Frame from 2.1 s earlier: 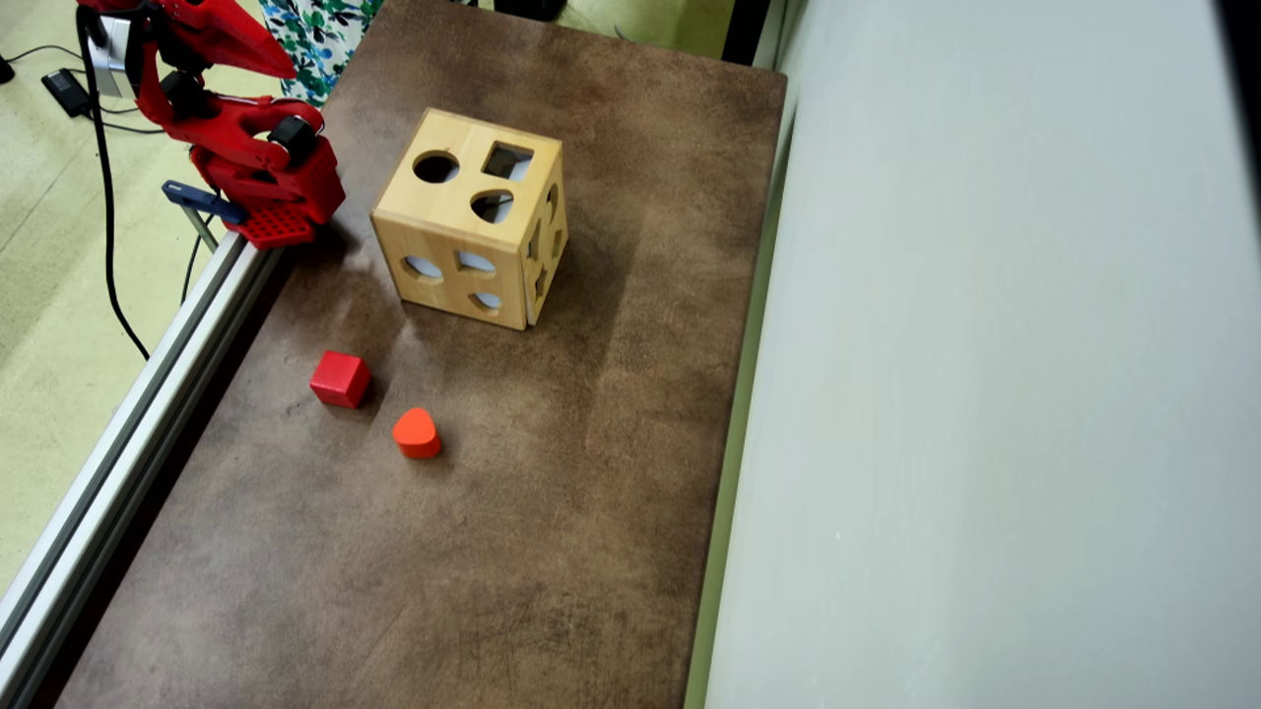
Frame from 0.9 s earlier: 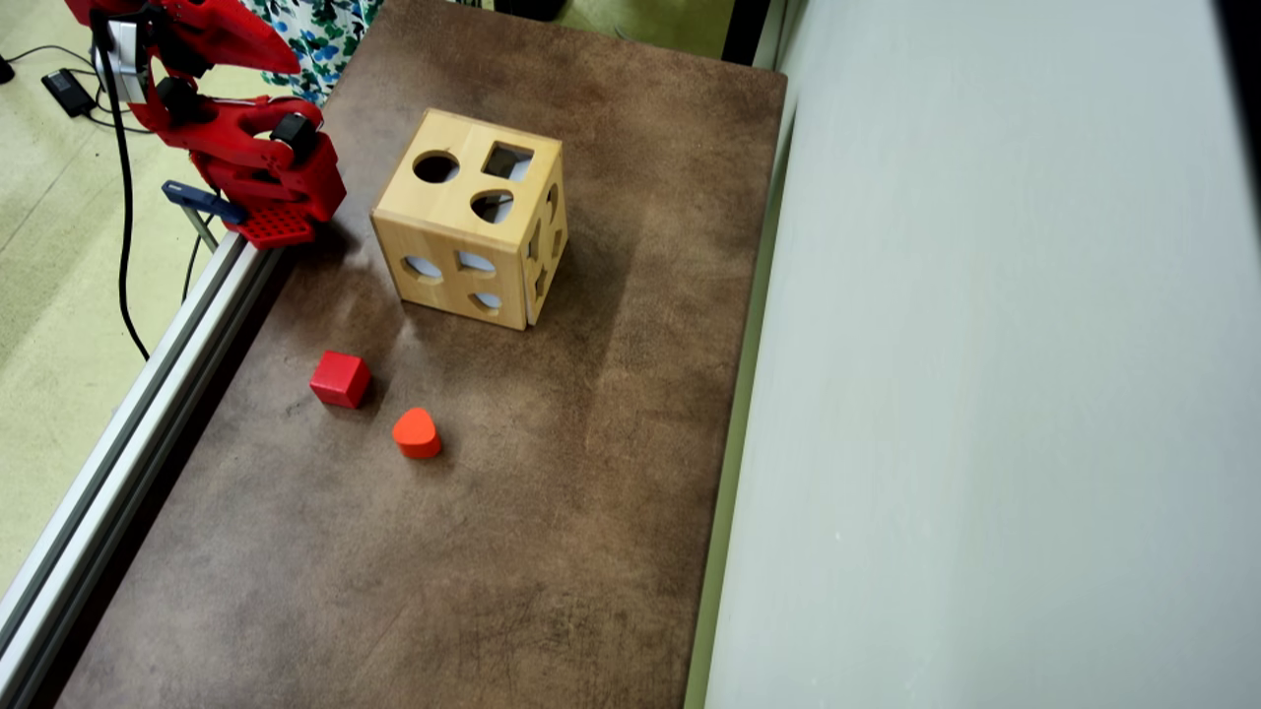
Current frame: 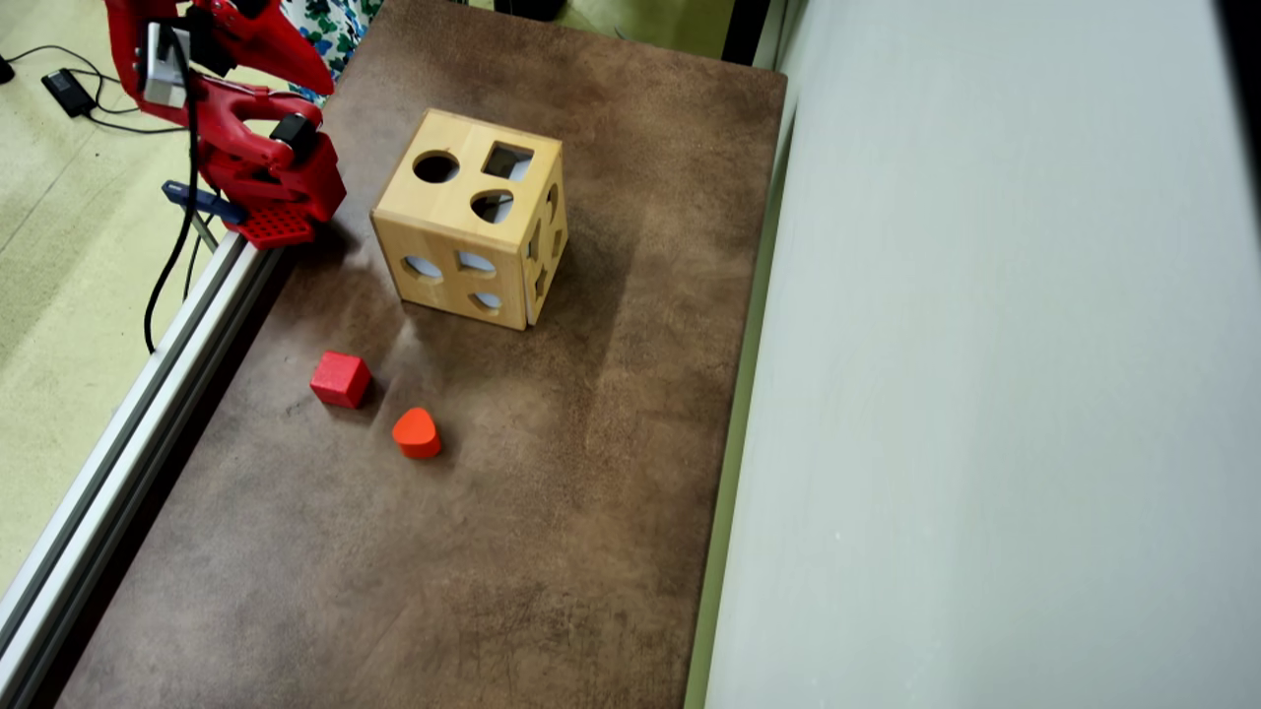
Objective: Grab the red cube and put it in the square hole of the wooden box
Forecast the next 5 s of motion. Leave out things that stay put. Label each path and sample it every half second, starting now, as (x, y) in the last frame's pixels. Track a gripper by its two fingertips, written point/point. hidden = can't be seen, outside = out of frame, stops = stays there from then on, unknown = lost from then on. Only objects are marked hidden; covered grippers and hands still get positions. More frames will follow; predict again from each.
gripper: (349, 91)/(349, 91) (420, 135)/(419, 136) (323, 254)/(323, 255) (309, 288)/(308, 289) (324, 323)/(324, 324) (327, 339)/(326, 339) (310, 343)/(295, 382) (313, 366)/(295, 406) (317, 362)/(300, 402) (321, 358)/(306, 398) (325, 373)/(312, 406)

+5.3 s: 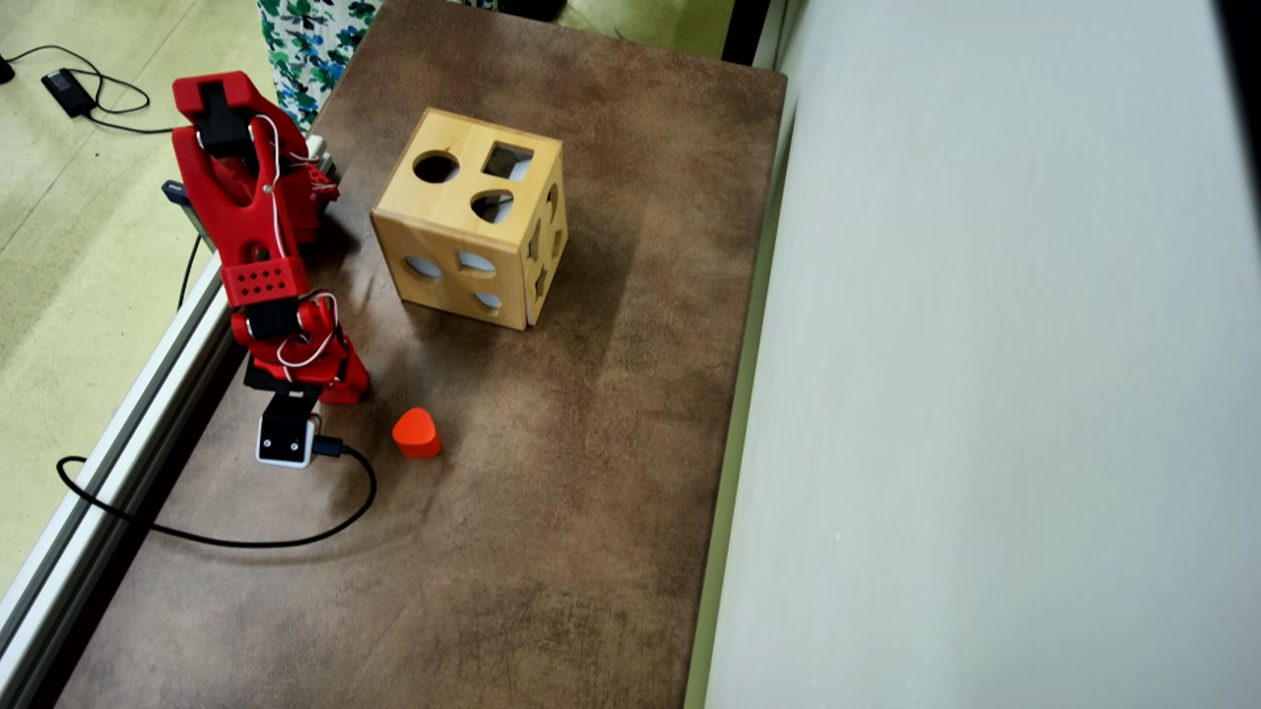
red cube: (341, 380) (313, 329) (282, 239) (349, 179) (446, 156) (479, 155) (499, 152) stops
gripper: (328, 373)/(320, 396) (310, 345)/(299, 369) (269, 236)/(251, 252) (371, 170)/(356, 187) (437, 162)/(427, 182) (472, 156)/(459, 175) (491, 154)/(479, 173) (492, 147)/(480, 167) (492, 148)/(480, 168) (492, 153)/(479, 172) (484, 152)/(465, 179)

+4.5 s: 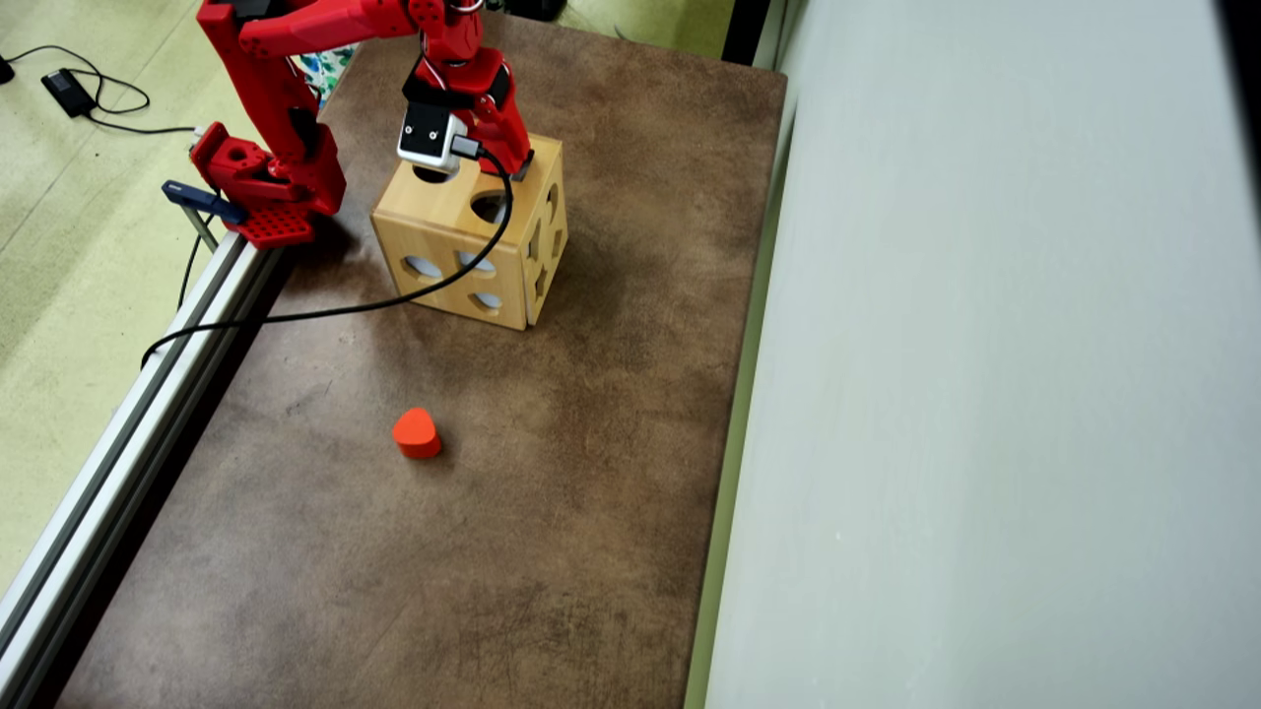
red cube: (500, 154) (502, 155) (504, 156) (504, 154) (506, 149) (511, 128) (504, 126) (500, 144) (501, 153) stops
gripper: (492, 153)/(479, 172) (484, 152)/(465, 179) (485, 147)/(468, 174) (491, 153)/(480, 173) (503, 151)/(493, 170) (506, 121)/(498, 141) (494, 122)/(488, 142) (491, 143)/(481, 163) (477, 153)/(467, 173) (464, 160)/(447, 195) (465, 149)/(447, 185)

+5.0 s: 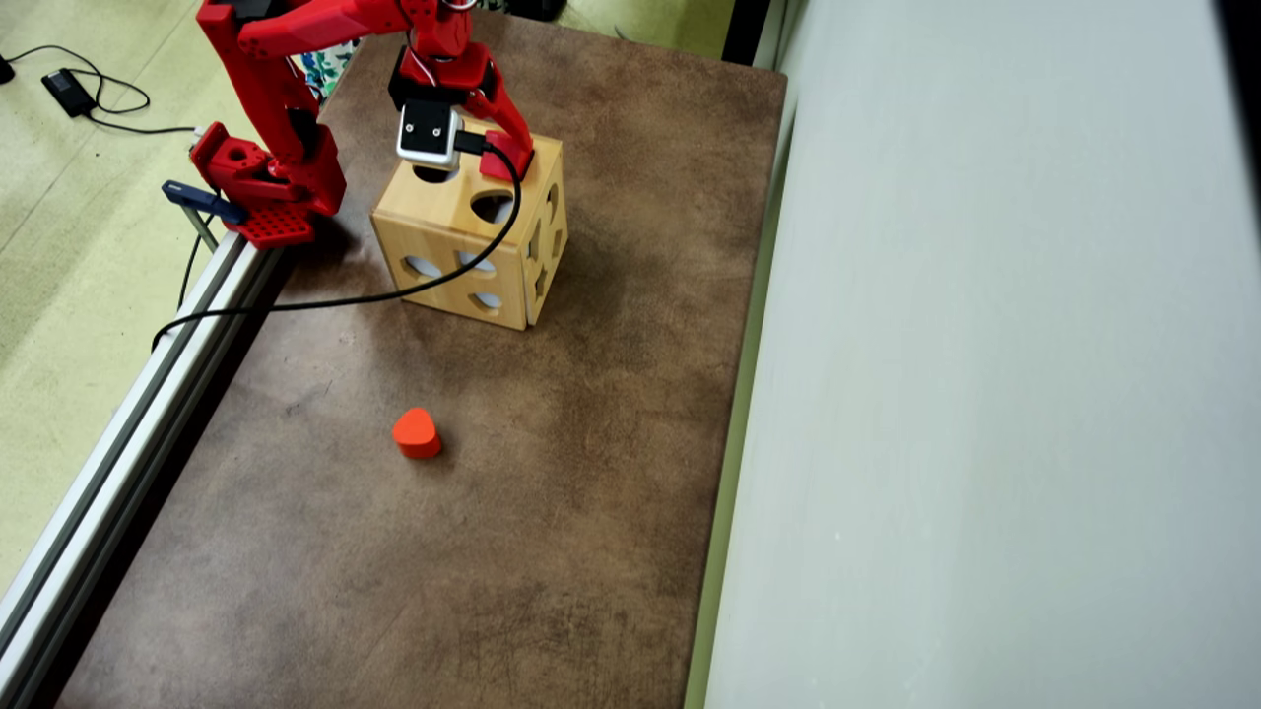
gripper: (465, 149)/(447, 185) (468, 136)/(455, 172) (463, 122)/(457, 159) (441, 150)/(430, 187) (423, 176)/(407, 214) (435, 180)/(426, 218) (443, 164)/(433, 200) (439, 147)/(422, 183) (369, 62)/(352, 96) (311, 47)/(310, 49) (319, 75)/(318, 76)

